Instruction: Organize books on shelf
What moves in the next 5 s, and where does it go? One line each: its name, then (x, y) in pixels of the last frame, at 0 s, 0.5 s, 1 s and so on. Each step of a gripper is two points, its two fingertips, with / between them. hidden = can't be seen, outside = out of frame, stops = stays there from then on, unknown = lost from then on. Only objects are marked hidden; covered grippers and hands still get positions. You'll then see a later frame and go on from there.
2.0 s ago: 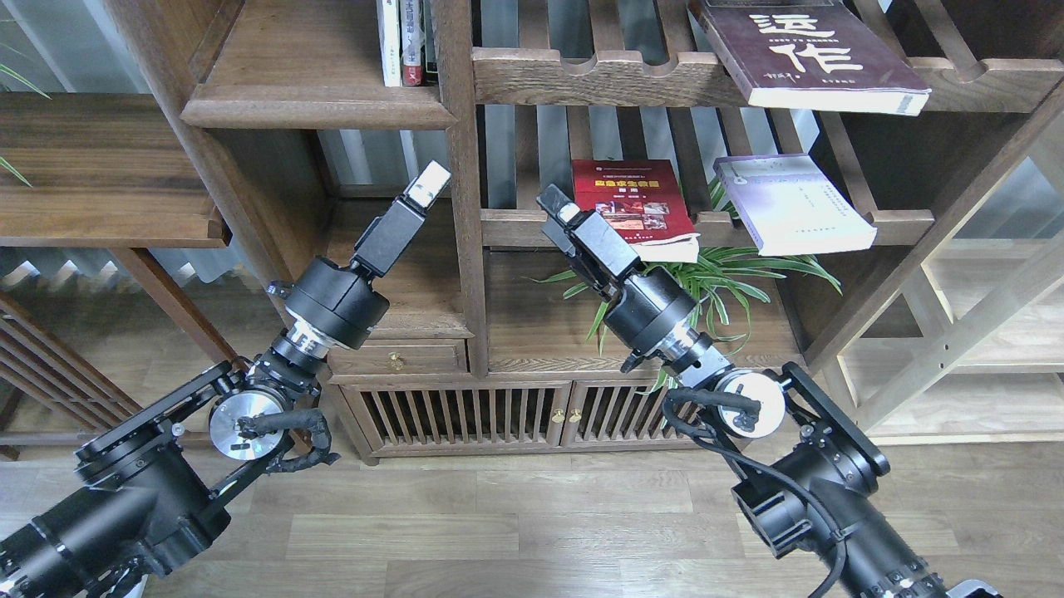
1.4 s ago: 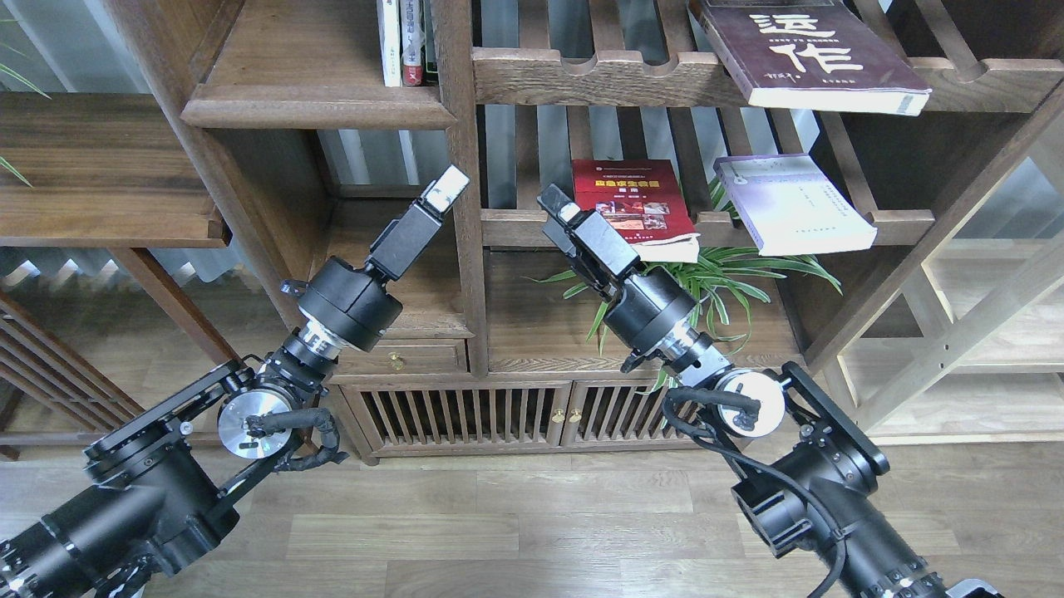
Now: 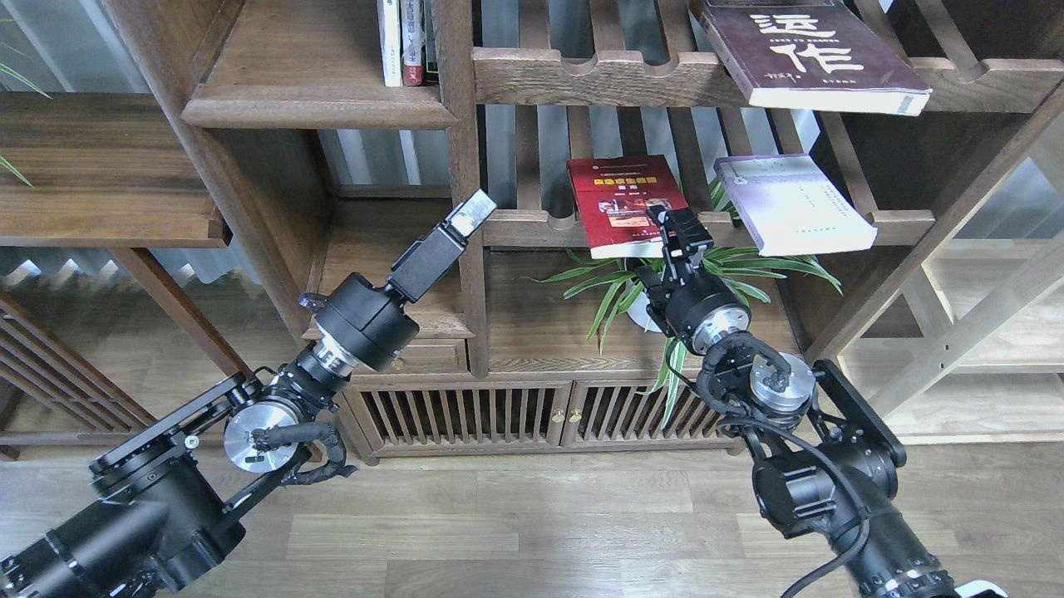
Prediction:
red book: (630, 204) (630, 204) (630, 204) (632, 203) (635, 201) (633, 191) (604, 245) (587, 238) (527, 273) (506, 297) (476, 328)
robot's left gripper: (459, 171)/(523, 240) (454, 178)/(519, 246) (453, 182)/(517, 249) (453, 182)/(516, 250) (450, 186)/(513, 252) (429, 206)/(492, 267) (393, 238)/(457, 288) (376, 255)/(440, 301) (378, 260)/(441, 305) (410, 305)/(464, 352) (413, 303)/(464, 349)
robot's right gripper: (673, 244)/(613, 257) (685, 249)/(627, 259) (672, 237)/(633, 243) (659, 242)/(634, 248) (655, 233)/(652, 233) (657, 227)/(655, 228) (630, 280)/(628, 280) (615, 275)/(615, 275) (562, 308)/(562, 308) (539, 329)/(539, 329) (518, 358)/(518, 358)

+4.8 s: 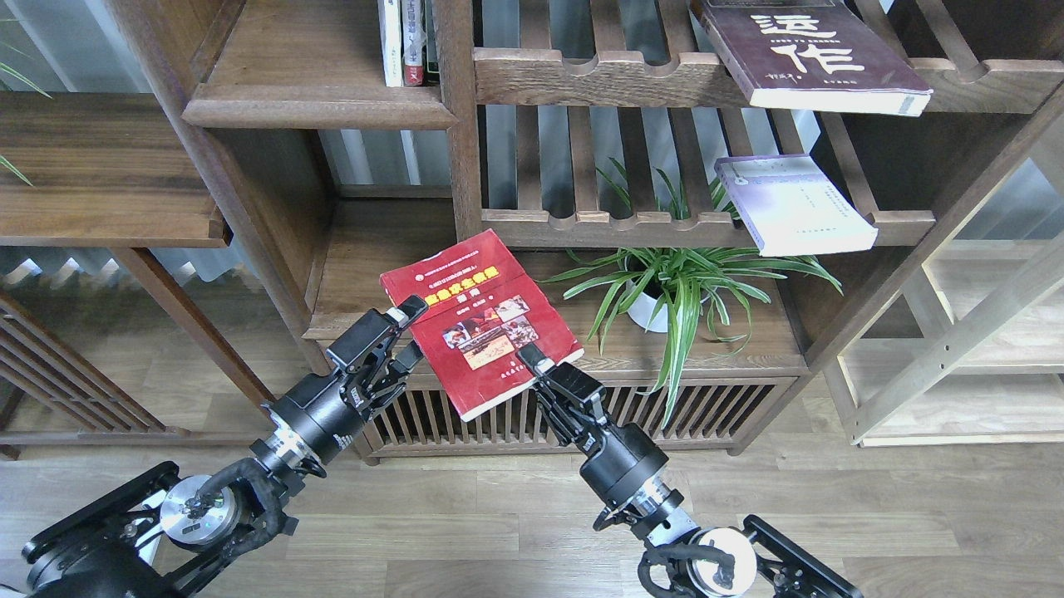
red book: (481, 324) (466, 339) (461, 338) (456, 336) (436, 330) (381, 309) (288, 232) (211, 126) (168, 58) (151, 32) (196, 10)
robot's left gripper: (410, 302)/(464, 349) (411, 308)/(455, 350) (432, 318)/(436, 322) (434, 320)/(434, 320) (429, 325)/(429, 325) (364, 301)/(364, 301) (278, 232)/(278, 232) (172, 62)/(172, 62) outside outside outside
robot's right gripper: (520, 354)/(520, 354) (506, 367)/(506, 367) (499, 368)/(498, 368) (513, 352)/(486, 373) (528, 332)/(489, 365) (600, 290)/(557, 314) (594, 294)/(552, 324) (589, 308)/(551, 341) (585, 309)/(547, 342) (575, 291)/(537, 325) (583, 290)/(543, 323)

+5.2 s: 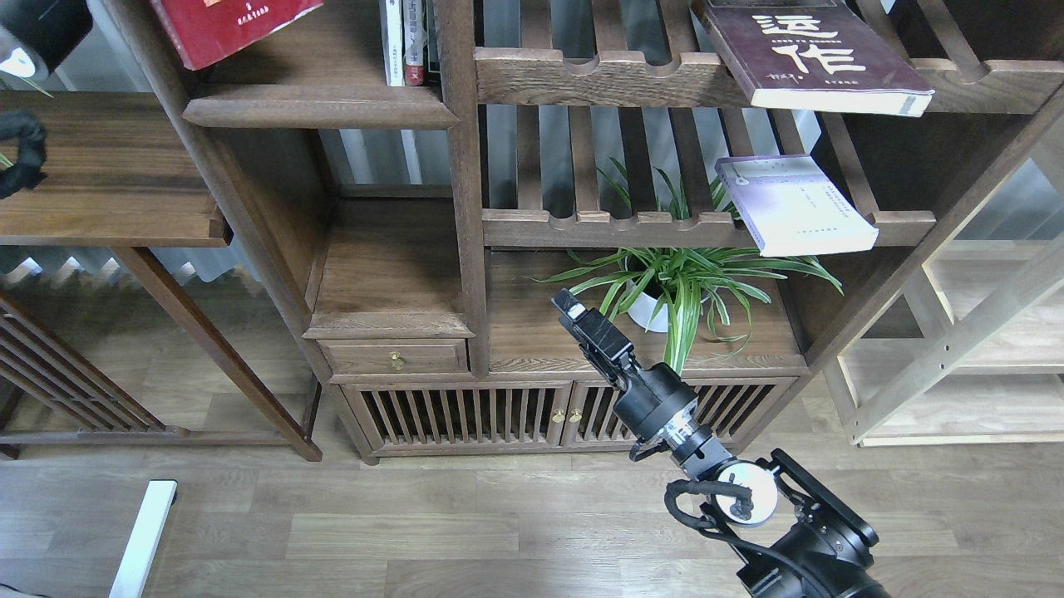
red book: (224, 7) (254, 3) (270, 4) (302, 5) (312, 5) (331, 8) (336, 8) (339, 8) (321, 21) stops

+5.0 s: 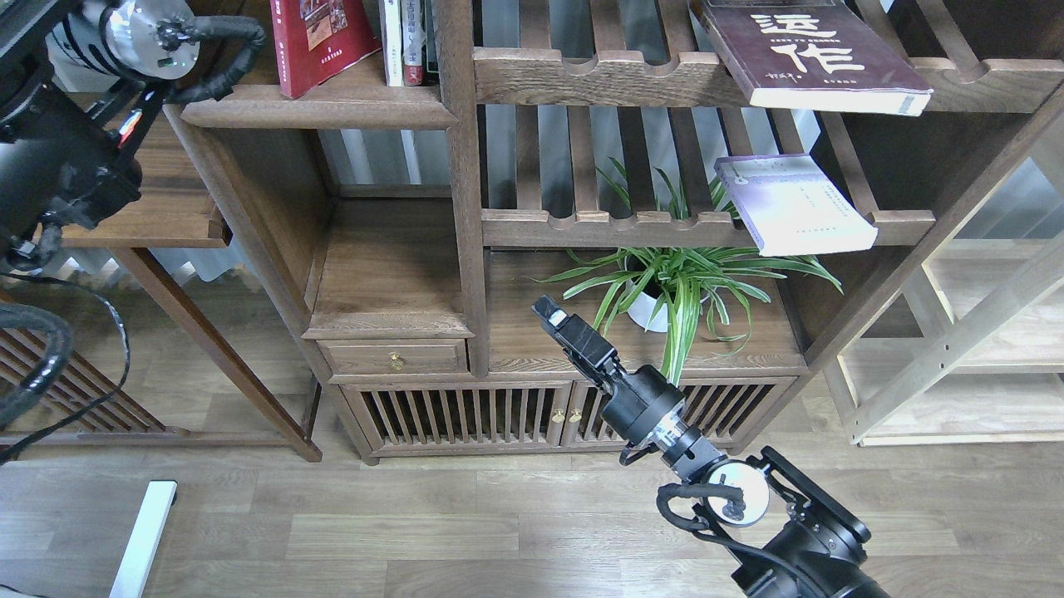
red book: (321, 22) (311, 23) (302, 20) stops
robot's left gripper: outside outside outside outside outside outside (265, 48)/(371, 122) (419, 177)/(483, 256) (456, 233)/(512, 312) stops
robot's right gripper: (563, 291)/(525, 327) (564, 300)/(527, 336) (570, 295)/(533, 329) (628, 252)/(579, 283) (676, 219)/(627, 243) (747, 218)/(695, 233) (767, 245)/(715, 256) (794, 249)/(743, 257) (819, 243)/(770, 247) (815, 238)/(804, 238) (829, 238)/(826, 237)

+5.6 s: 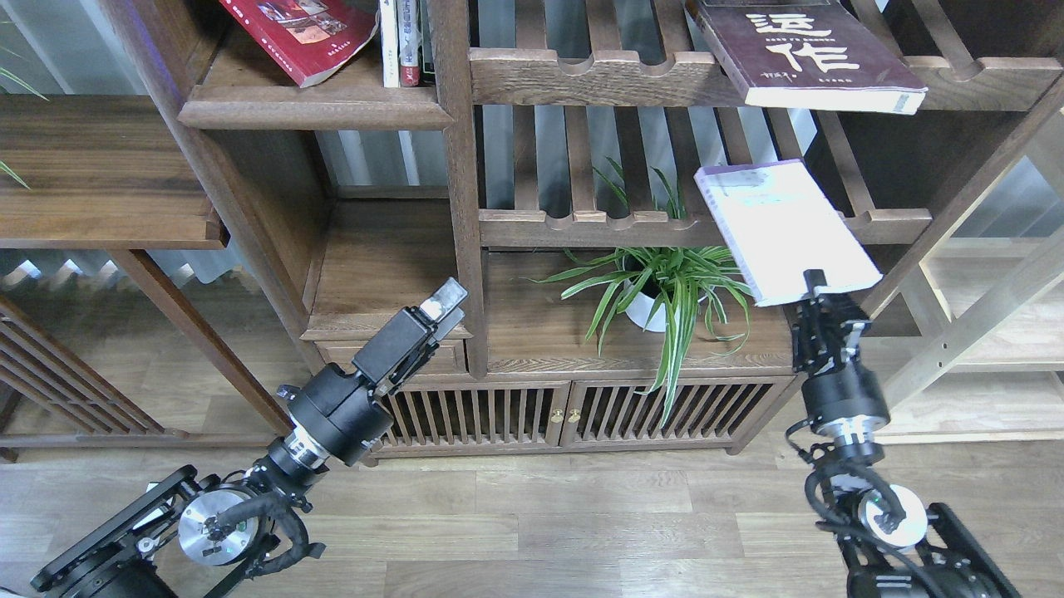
pale lavender book: (786, 231) (660, 251) (576, 292) (494, 304) (440, 335) (434, 336) (432, 330) (419, 321) (356, 262) (245, 115) (190, 28)
robot's left gripper: (443, 267)/(506, 332) (435, 303)/(492, 363) (411, 303)/(468, 360) (403, 307)/(459, 363) (412, 303)/(461, 355) (437, 317)/(450, 331) (443, 325)/(444, 326) (430, 317)/(431, 318) (384, 282)/(384, 282) (253, 138)/(253, 138) outside
robot's right gripper: (800, 282)/(797, 282) (695, 298)/(693, 298) (614, 334)/(613, 334) (537, 336)/(535, 337) (496, 377)/(495, 378) (495, 379)/(493, 381) (502, 367)/(480, 383) (524, 349)/(486, 375) (600, 341)/(565, 366) (633, 369)/(602, 398) (630, 373)/(599, 402)

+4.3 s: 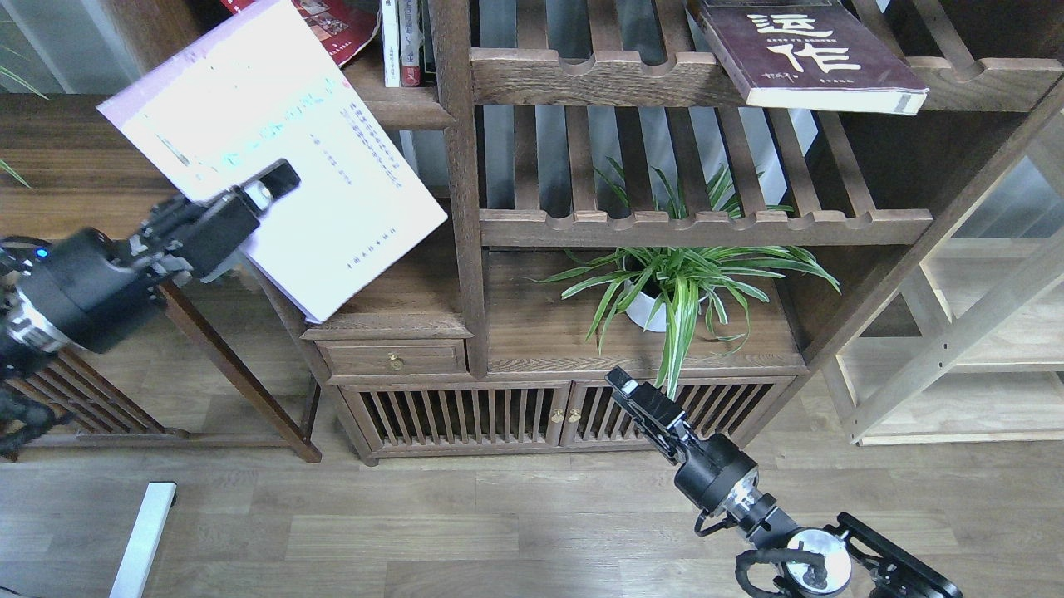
pale lavender book: (274, 153) (180, 30) (214, 23) (248, 17) (277, 11) (294, 9) (322, 7) (323, 7) (320, 7) (324, 17) (329, 23)
robot's left gripper: (299, 167)/(299, 167) outside outside outside outside outside outside outside outside outside outside
robot's right gripper: (632, 368)/(601, 397) (631, 372)/(600, 401) (614, 372)/(583, 402) (595, 374)/(563, 403) (584, 379)/(552, 408) (584, 381)/(551, 411) (586, 386)/(554, 416) (572, 392)/(539, 421) (568, 398)/(536, 429) (563, 408)/(532, 439) (561, 411)/(530, 442)

